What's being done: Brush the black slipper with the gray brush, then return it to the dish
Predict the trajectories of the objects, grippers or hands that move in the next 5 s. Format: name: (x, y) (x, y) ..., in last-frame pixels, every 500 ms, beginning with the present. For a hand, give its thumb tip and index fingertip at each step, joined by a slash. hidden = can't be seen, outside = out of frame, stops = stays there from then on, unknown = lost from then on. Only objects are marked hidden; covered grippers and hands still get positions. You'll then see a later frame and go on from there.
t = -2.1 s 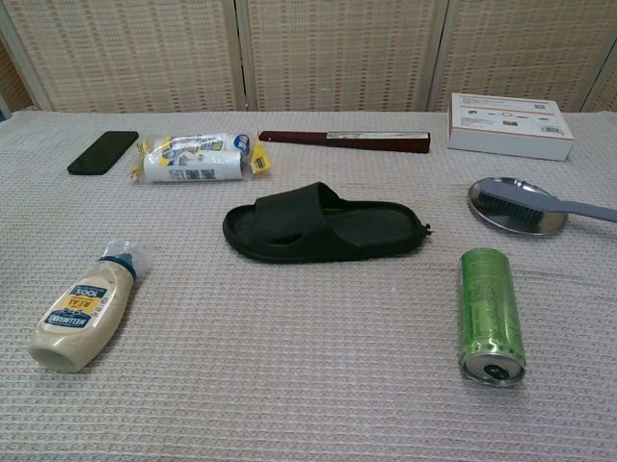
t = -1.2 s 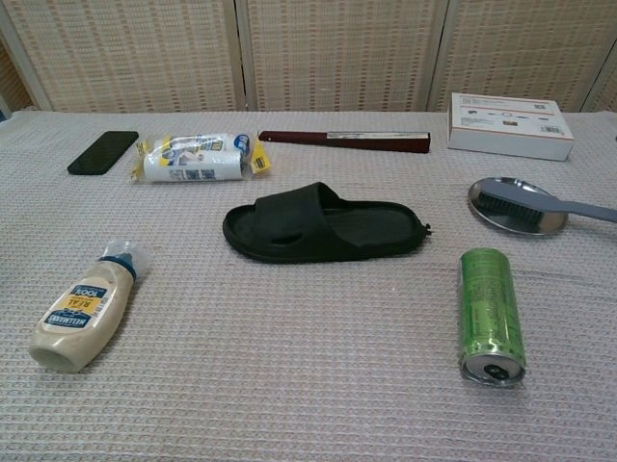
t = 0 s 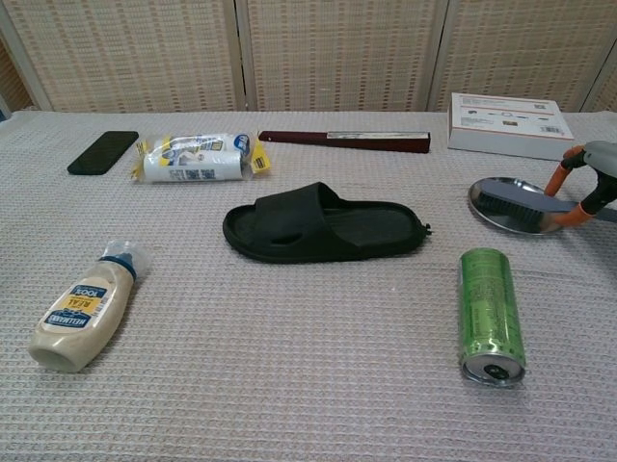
gray brush: (545, 204) (544, 204) (543, 204) (540, 206) (539, 199) (530, 188) (489, 194) (446, 202) (415, 201) (393, 206) (375, 211)
black slipper: (323, 226) (323, 226) (323, 226) (323, 226) (323, 226) (323, 226) (323, 226) (324, 225) (325, 224) (310, 224) (302, 224)
right robot hand: (554, 219)/(548, 193) (547, 215)/(542, 192) (537, 216)/(533, 192) (530, 217)/(530, 194) (528, 211)/(528, 187) (516, 198)/(516, 175) (477, 207)/(465, 182) (440, 217)/(421, 193) (415, 217)/(397, 196) (391, 221)/(376, 199) (365, 226)/(354, 202)

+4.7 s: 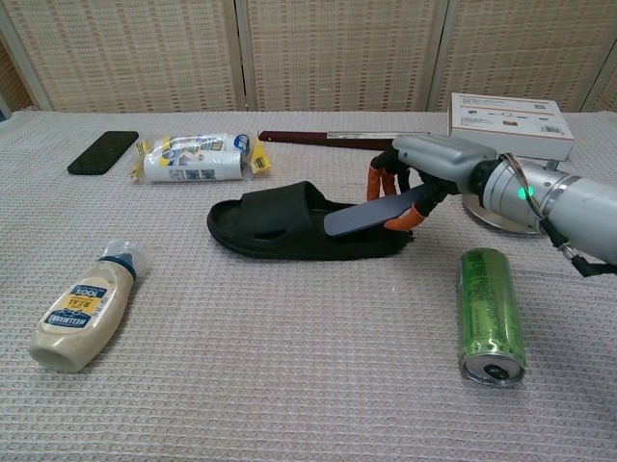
gray brush: (389, 210) (366, 213) (372, 211) (370, 208) (374, 205) (395, 199) (395, 199) (413, 197) (444, 172) (496, 157) (550, 178)
right robot hand: (386, 224)/(372, 201) (350, 227)/(342, 203) (360, 225)/(353, 201) (365, 223)/(358, 198) (369, 220)/(362, 195) (391, 215)/(383, 190) (391, 214)/(384, 190) (410, 212)/(401, 188) (441, 188)/(432, 163) (491, 173)/(485, 147) (545, 193)/(533, 167)

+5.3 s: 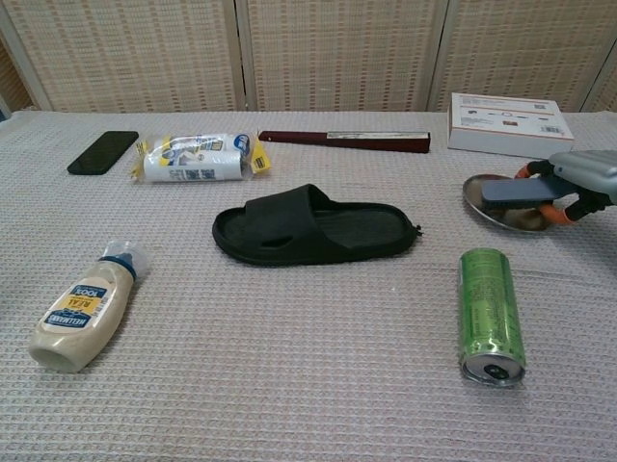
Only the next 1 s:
gray brush: (548, 192) (544, 194) (541, 207)
right robot hand: (541, 208)/(518, 178) (550, 208)/(514, 159) (595, 191)/(548, 121)

